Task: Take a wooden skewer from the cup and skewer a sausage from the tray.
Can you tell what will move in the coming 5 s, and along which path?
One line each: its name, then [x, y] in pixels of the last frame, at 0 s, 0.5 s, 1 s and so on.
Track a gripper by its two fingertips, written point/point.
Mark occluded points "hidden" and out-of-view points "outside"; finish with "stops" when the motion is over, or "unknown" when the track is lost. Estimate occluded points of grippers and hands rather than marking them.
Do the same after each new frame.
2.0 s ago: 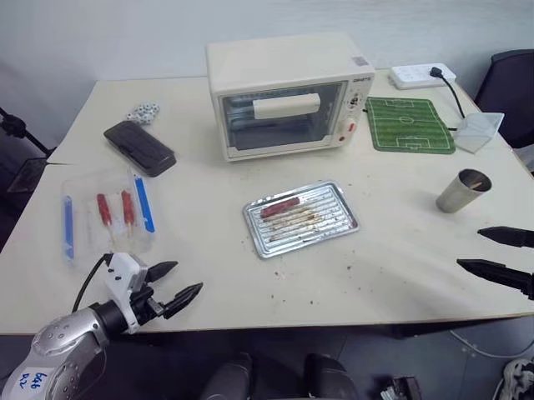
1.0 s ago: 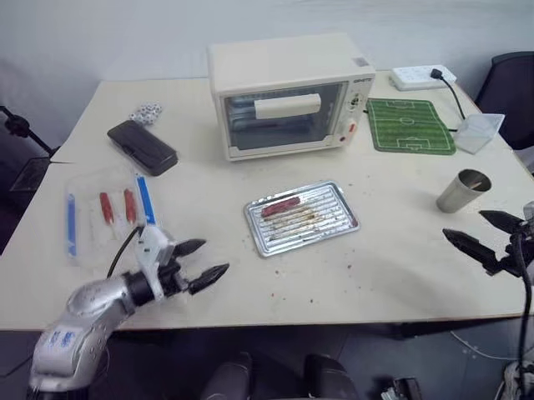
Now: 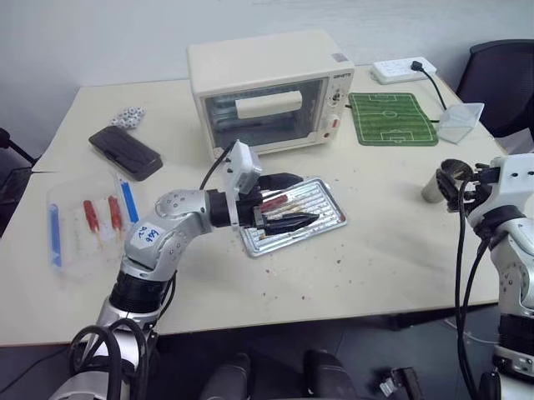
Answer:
wooden skewer: [451, 180] [443, 177] [435, 170] [433, 169] hidden hidden hidden [394, 168] [390, 166] stops
metal cup: [446, 181] [446, 179] [442, 175] [441, 174] [441, 168] [442, 163] [418, 167] [396, 170] [395, 171] [392, 171] [390, 171]
left gripper: [304, 179]/[320, 216] [304, 177]/[320, 214] [304, 170]/[321, 207] [305, 167]/[323, 203] [303, 166]/[321, 202] [302, 163]/[320, 199] [301, 163]/[320, 199] [300, 162]/[320, 198] [300, 159]/[319, 194] stops
right gripper: [437, 170]/[477, 165] [443, 177]/[465, 171] [446, 176]/[459, 168] [436, 167]/[447, 160] [433, 164]/[444, 157] [435, 158]/[444, 152] [415, 165]/[425, 157] [398, 169]/[409, 160] [387, 155]/[394, 150] [382, 154]/[389, 150] [379, 151]/[385, 148]

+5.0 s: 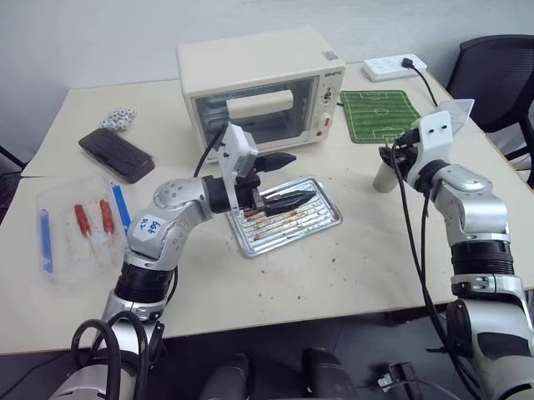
wooden skewer: [386, 163] [390, 156] [415, 130] [351, 94] [349, 109] [343, 113] [328, 111] [325, 112] [320, 112] [317, 111] [287, 115]
metal cup: [390, 171] [390, 176] [394, 182] [393, 181] [390, 178] stops
left gripper: [297, 157]/[316, 193] [297, 157]/[316, 193] [305, 155]/[324, 193] [282, 126]/[314, 158] [288, 125]/[323, 153] [301, 119]/[332, 143] [321, 115]/[339, 131] [297, 116]/[316, 130] [303, 117]/[315, 126] [306, 119]/[311, 124] [275, 123]/[279, 127]
right gripper: [379, 151]/[385, 148] [383, 146]/[390, 142] [412, 108]/[418, 102] [357, 74]/[362, 67] [361, 88]/[366, 82] [357, 91]/[362, 86] [344, 87]/[349, 81] [330, 96]/[335, 90] [330, 91]/[334, 85] [330, 99]/[331, 78] [329, 121]/[340, 92]

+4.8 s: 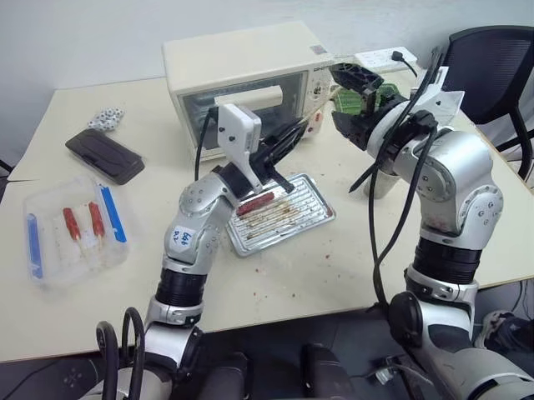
wooden skewer: [316, 111] [243, 120] [204, 148] [180, 162] [181, 157] [185, 155] [189, 153] [241, 199] [263, 222] [261, 226] [266, 223]
red sausage: [255, 203] [255, 203] [255, 203] [254, 204] [251, 204] [246, 206] [246, 206] [302, 223] [329, 229] [334, 227] [333, 224]
left gripper: [304, 118]/[309, 123] [231, 130]/[235, 134] [193, 156]/[197, 160] [169, 168]/[173, 173] [170, 163]/[174, 168] [174, 160]/[179, 165] [178, 159]/[182, 164] [225, 198]/[228, 205] [244, 217]/[247, 225] stops
right gripper: [332, 112]/[330, 68] [325, 135]/[355, 127] [285, 180]/[298, 156] [258, 207]/[261, 178] [255, 209]/[257, 188] [255, 209]/[256, 200] [255, 209]/[256, 200] [314, 226]/[315, 216] [343, 233]/[344, 223] [348, 232]/[349, 221] [345, 229]/[347, 218]

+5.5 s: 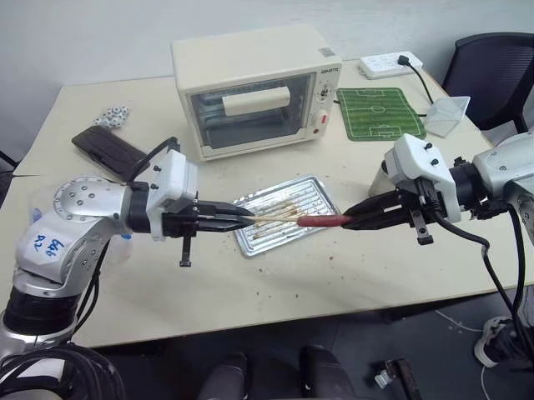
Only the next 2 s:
wooden skewer: [276, 219] [282, 215] [217, 199] [109, 195] [93, 231]
red sausage: [328, 221] [320, 215] [243, 187] [118, 169] [97, 209]
metal cup: [390, 178] [390, 178] [391, 179] [395, 182] [400, 183]
left gripper: [255, 214]/[255, 222] [260, 212]/[262, 219] [202, 200]/[206, 206] [94, 196]/[103, 198] [53, 221]/[76, 217]
right gripper: [341, 227]/[343, 215] [333, 227]/[331, 201] [324, 211]/[326, 172] [314, 184]/[324, 143] [307, 183]/[318, 143]

